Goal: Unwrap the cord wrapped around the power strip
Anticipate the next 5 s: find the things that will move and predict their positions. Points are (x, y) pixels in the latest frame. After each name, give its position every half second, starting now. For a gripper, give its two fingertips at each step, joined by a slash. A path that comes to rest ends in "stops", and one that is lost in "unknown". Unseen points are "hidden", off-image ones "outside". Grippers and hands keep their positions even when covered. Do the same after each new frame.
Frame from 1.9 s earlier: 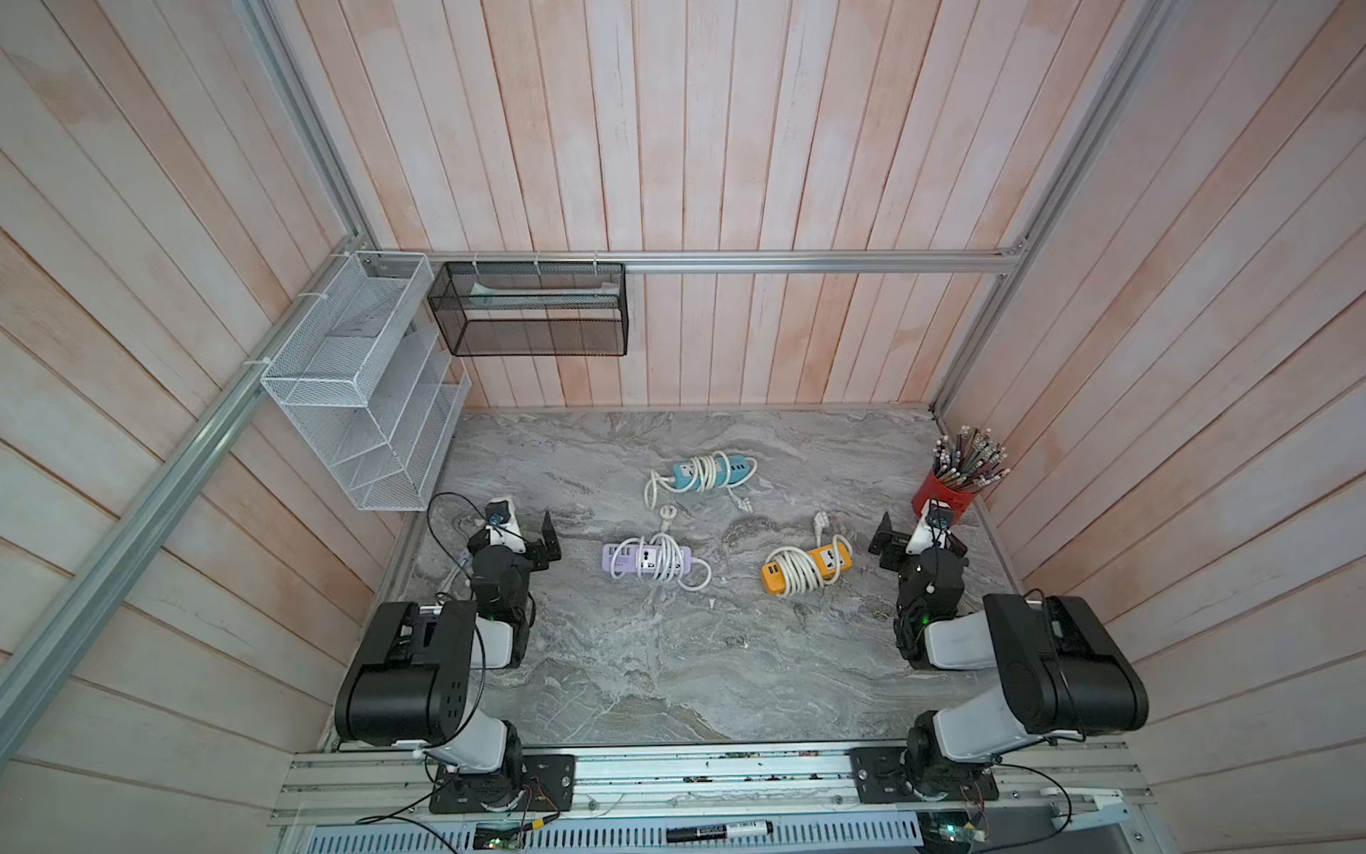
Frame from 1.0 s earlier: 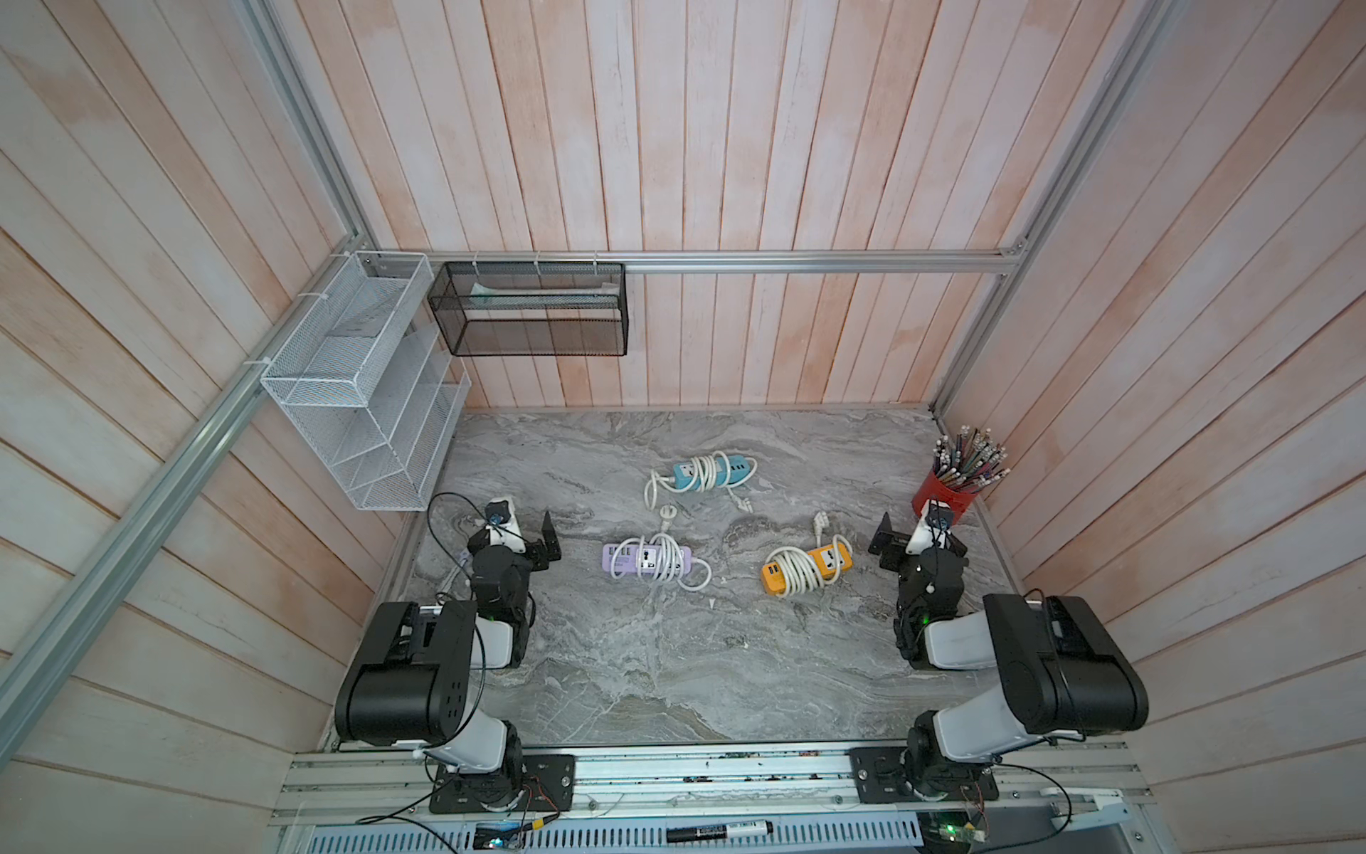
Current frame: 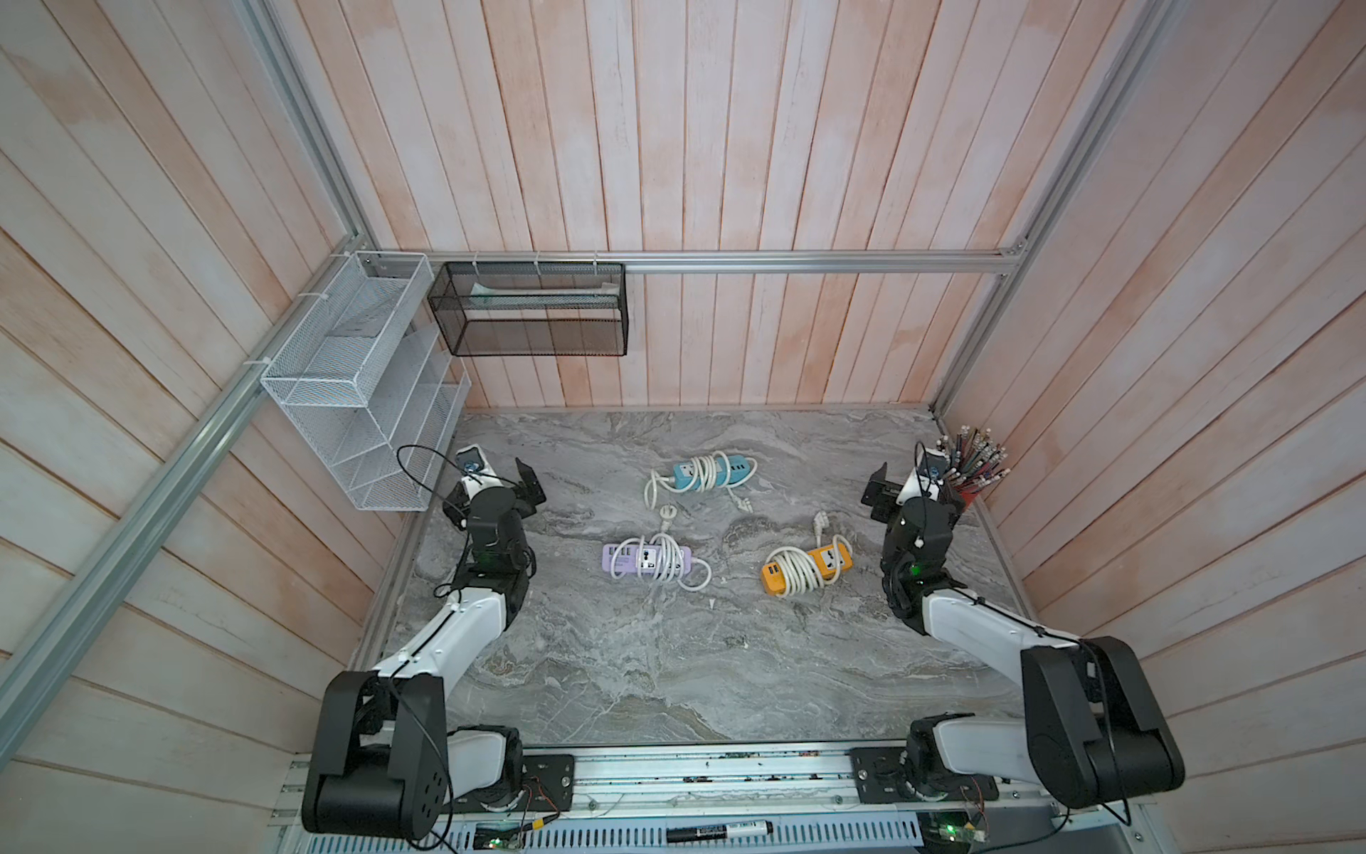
robot's left gripper: (463, 484)/(518, 463) (520, 465)/(576, 457) (579, 526)/(631, 526) (550, 539)/(602, 539) (579, 550)/(616, 538) (593, 564)/(624, 549) (603, 556)/(623, 547) (610, 549)/(631, 543) (607, 562)/(632, 554) (618, 558)/(635, 552) (626, 555)/(635, 552)
robot's right gripper: (885, 465)/(943, 481) (847, 433)/(903, 440) (803, 465)/(851, 460) (799, 470)/(844, 464) stops

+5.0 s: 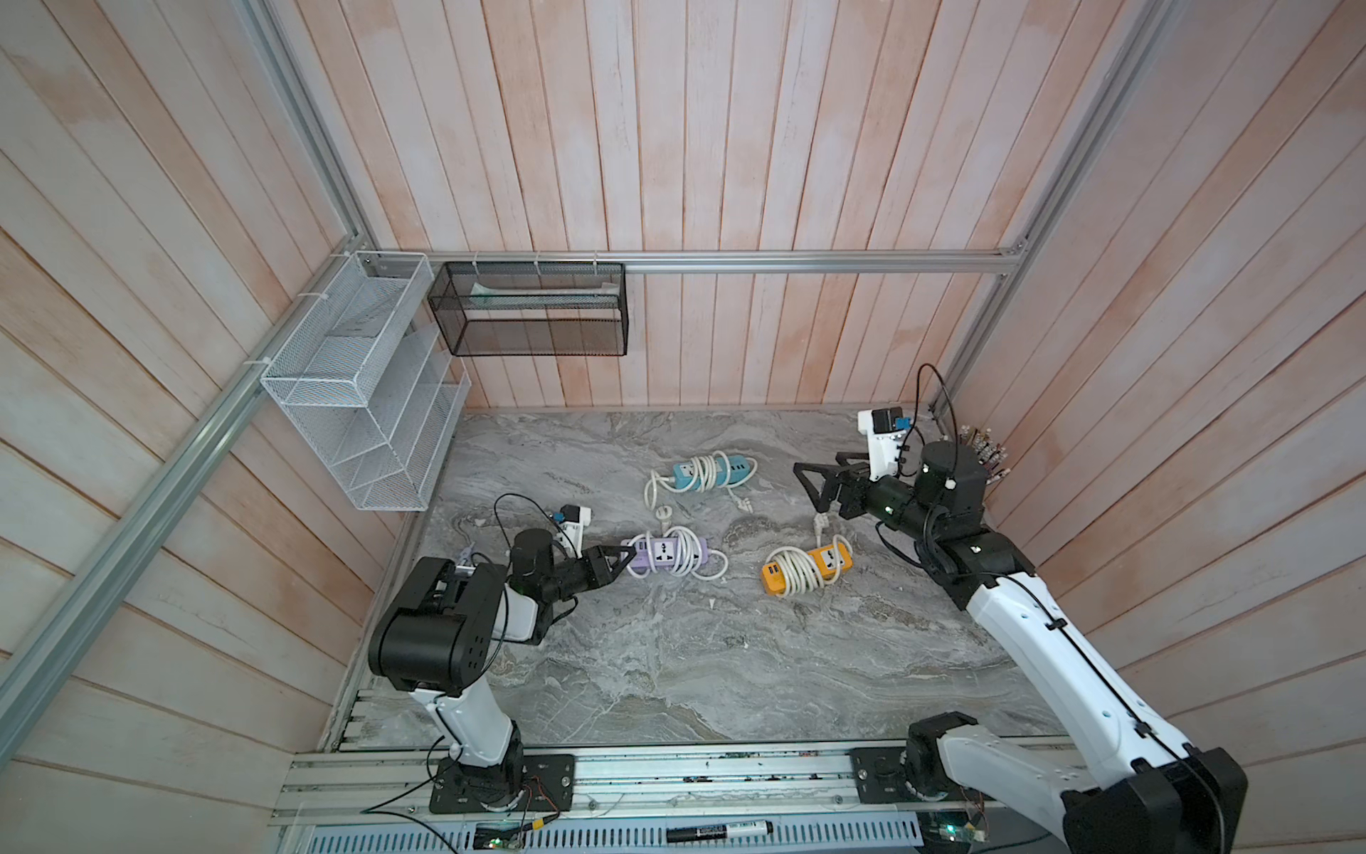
purple power strip with white cord: (664, 553) (667, 539) (672, 499) (668, 487) (668, 463) (677, 461) (678, 461) (679, 461) (681, 461) (677, 465) (681, 477)
robot's left gripper: (626, 555)/(635, 552) (628, 544)/(636, 541) (627, 497)/(635, 497) (621, 488)/(630, 487) (618, 463)/(630, 463) (625, 464)/(636, 464) (629, 465)/(640, 464) (632, 463)/(642, 463) (628, 462)/(639, 462) (626, 462)/(639, 467) (628, 473)/(639, 479)
robot's right gripper: (796, 467)/(836, 457) (795, 468)/(836, 457) (777, 487)/(813, 478) (713, 547)/(744, 508) (676, 541)/(718, 503) (656, 533)/(699, 498) (660, 517)/(693, 493) (670, 509)/(672, 507) (673, 513)/(676, 511) (733, 430)/(736, 428) (787, 415)/(790, 413)

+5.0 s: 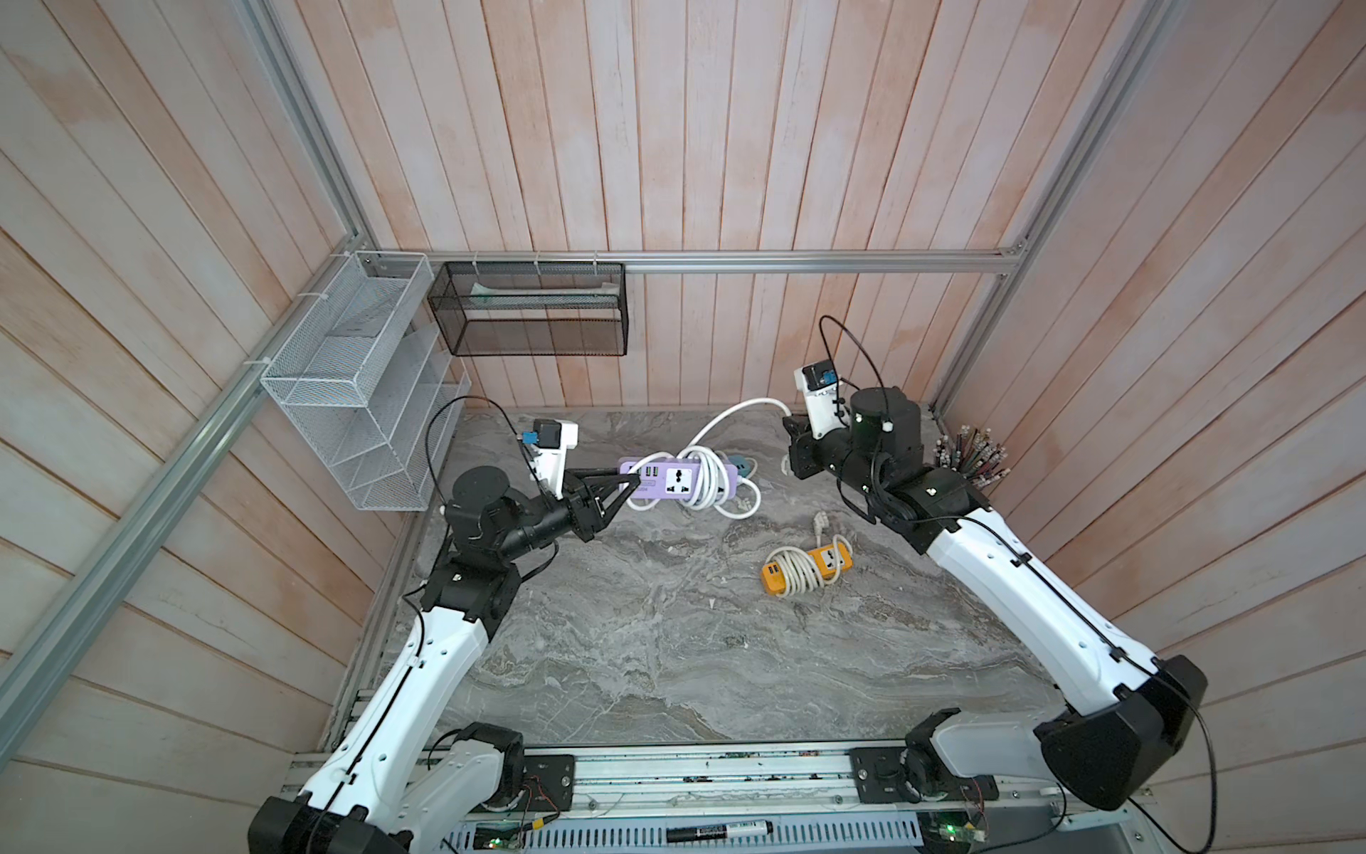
purple power strip with white cord: (681, 478) (672, 463) (675, 463) (685, 472) (693, 469) (698, 463) (704, 456) (707, 455) (711, 455) (712, 456) (703, 478)
robot's left gripper: (626, 473)/(637, 479) (616, 459)/(625, 464) (618, 459)/(626, 465) (630, 465)/(637, 471) (635, 465)/(642, 472) (633, 463)/(645, 475) (606, 458)/(639, 478) (618, 480)/(656, 502) (603, 463)/(640, 478) (637, 474)/(639, 475) (619, 468)/(620, 469)
robot's right gripper: (785, 420)/(788, 419) (746, 470)/(792, 448) (776, 450)/(802, 425) (742, 475)/(749, 449) (734, 471)/(734, 464) (731, 473)/(731, 465) (744, 461)/(747, 453) (761, 452)/(764, 444) (764, 456)/(766, 447) (764, 456)/(766, 448) (750, 473)/(754, 465)

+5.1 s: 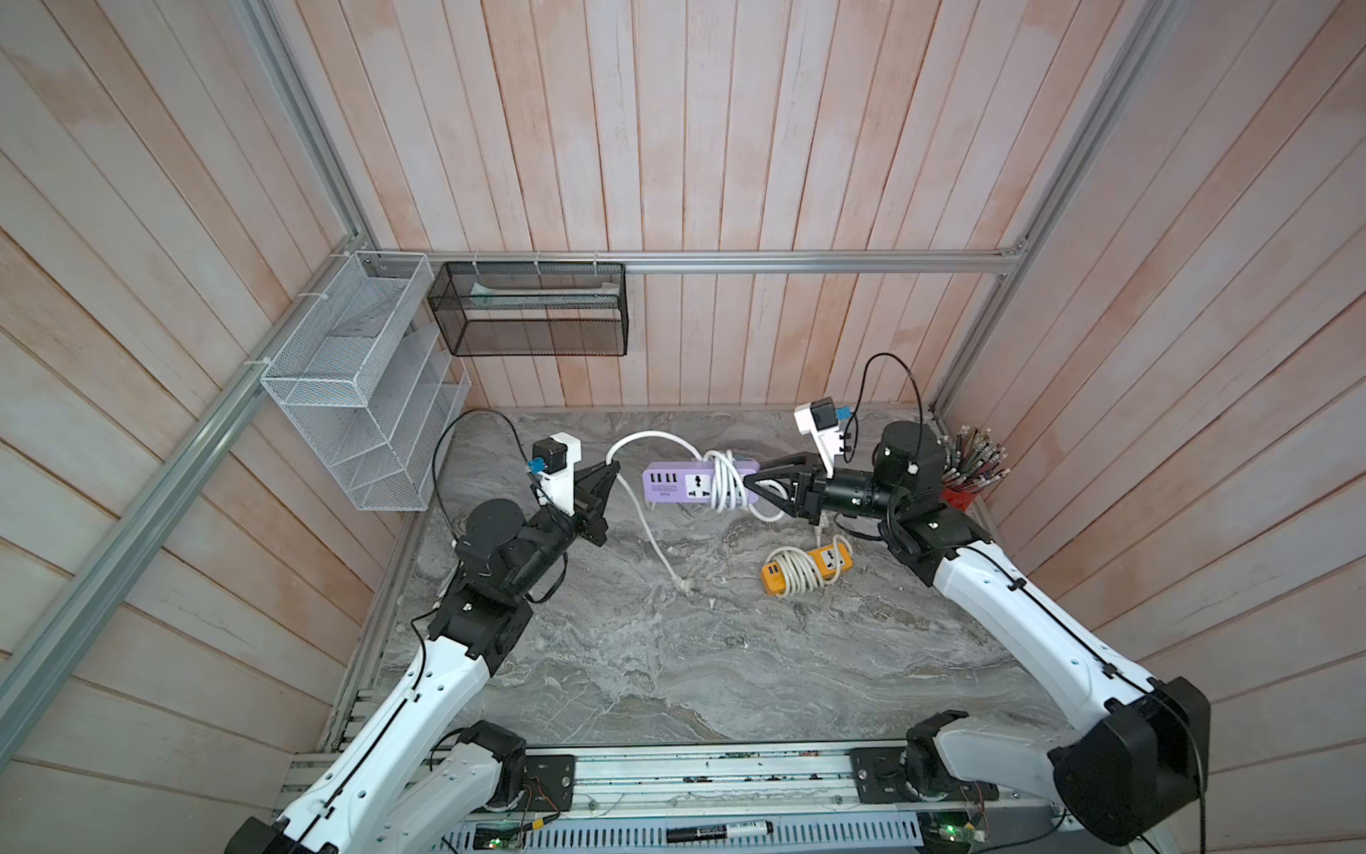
purple power strip with white cord: (702, 480) (706, 502) (712, 426) (713, 437) (717, 462) (731, 448) (728, 427) (708, 433) (704, 433) (704, 441) (713, 477)
robot's left gripper: (615, 463)/(617, 464) (609, 452)/(611, 452) (635, 507)/(637, 508) (608, 477)/(610, 478) (583, 448)/(586, 448) (569, 495)/(578, 495) (539, 509)/(598, 507) (666, 474)/(716, 500) (692, 477)/(729, 497) (702, 481)/(704, 483) (640, 459)/(643, 460)
robot's right gripper: (745, 480)/(749, 471) (758, 504)/(759, 491) (757, 431)/(763, 421) (741, 464)/(749, 457) (747, 510)/(750, 497) (783, 436)/(790, 424) (767, 433)/(775, 424) (746, 436)/(754, 428) (738, 440)/(746, 430) (740, 440)/(748, 430) (748, 481)/(755, 469)

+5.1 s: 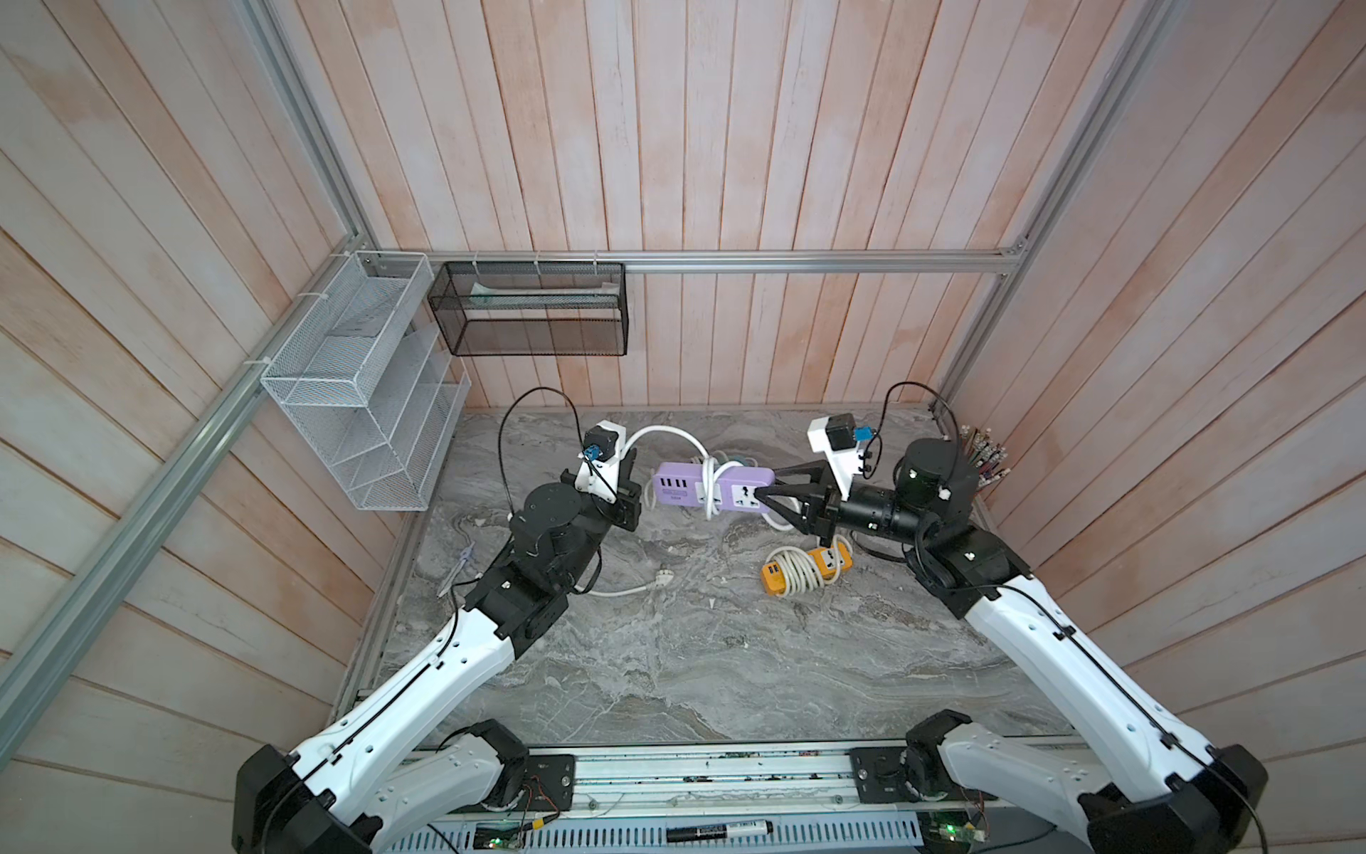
purple power strip with white cord: (715, 487) (740, 441) (736, 438) (732, 468) (744, 465) (747, 429) (736, 430) (722, 439) (718, 445) (720, 463) (734, 473)
robot's left gripper: (631, 451)/(634, 452) (634, 479)/(637, 480) (636, 509)/(639, 510) (604, 458)/(608, 459) (606, 485)/(609, 485) (575, 511)/(632, 520) (655, 470)/(711, 503) (657, 454)/(692, 471) (674, 458)/(676, 460) (643, 461)/(645, 463) (617, 449)/(620, 449)
robot's right gripper: (757, 491)/(763, 478) (804, 455)/(810, 442) (774, 424)/(783, 417) (770, 481)/(775, 471) (801, 471)/(805, 458) (799, 440)/(804, 428) (777, 440)/(783, 431) (771, 449)/(776, 438) (769, 451)/(774, 440) (754, 472)/(760, 460) (791, 482)/(794, 468)

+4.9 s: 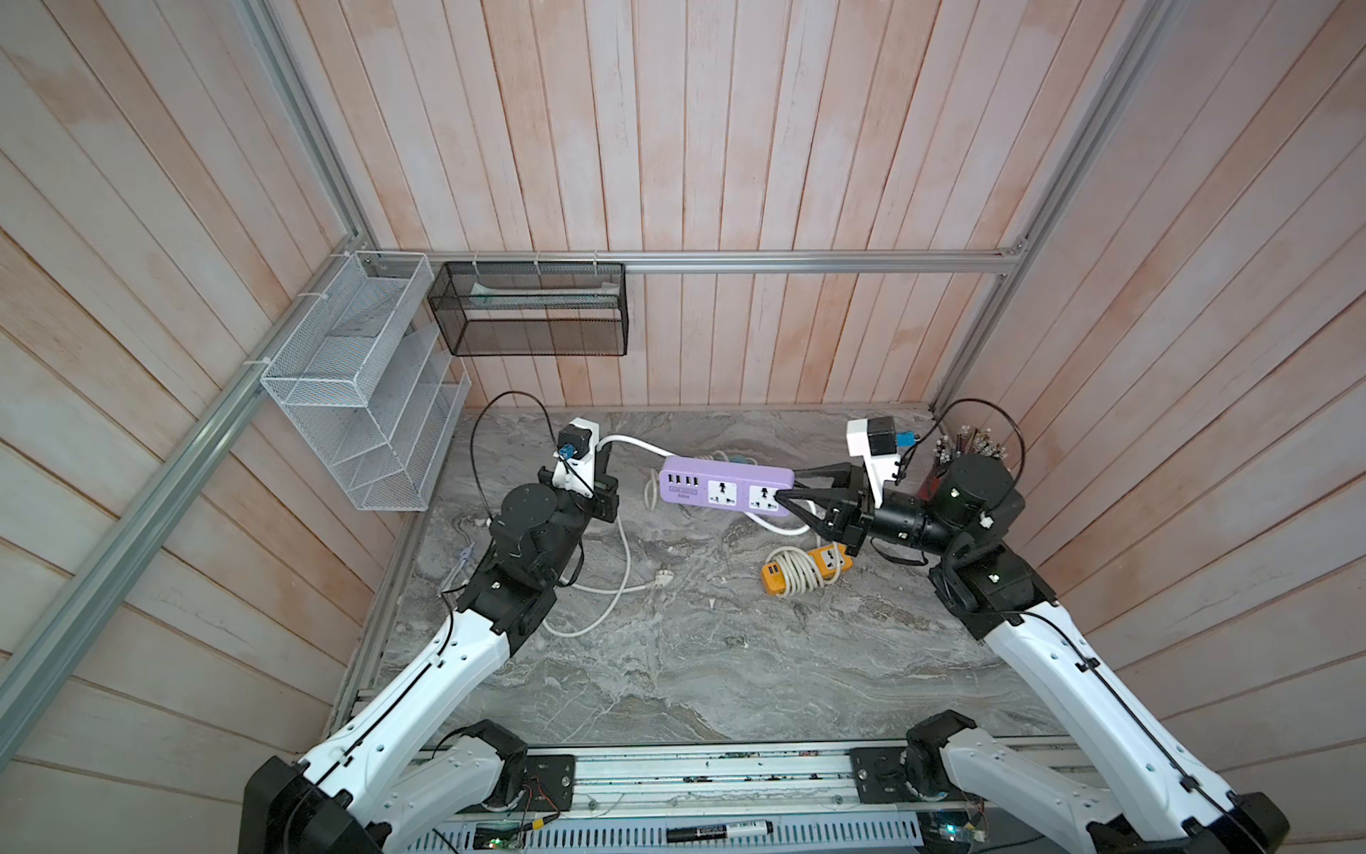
purple power strip with white cord: (728, 487) (733, 446) (701, 432) (651, 441) (598, 446) (564, 467) (534, 515) hidden hidden (519, 529) (519, 529)
robot's left gripper: (607, 444)/(610, 445) (641, 516)/(643, 517) (613, 566)/(649, 577) (557, 541)/(617, 546) (521, 507)/(584, 502) (544, 479)/(602, 479) (530, 473)/(589, 471) (529, 470)/(587, 468) (530, 467)/(588, 465) (566, 472)/(620, 476) (654, 512)/(702, 525)
robot's right gripper: (778, 492)/(782, 477) (788, 438)/(793, 429) (737, 463)/(744, 460) (698, 497)/(705, 494) (626, 446)/(634, 443) (575, 465)/(583, 463) (548, 517)/(556, 514) (554, 535)/(579, 524) (595, 492)/(625, 480) (693, 482)/(725, 476) (794, 483)/(829, 490)

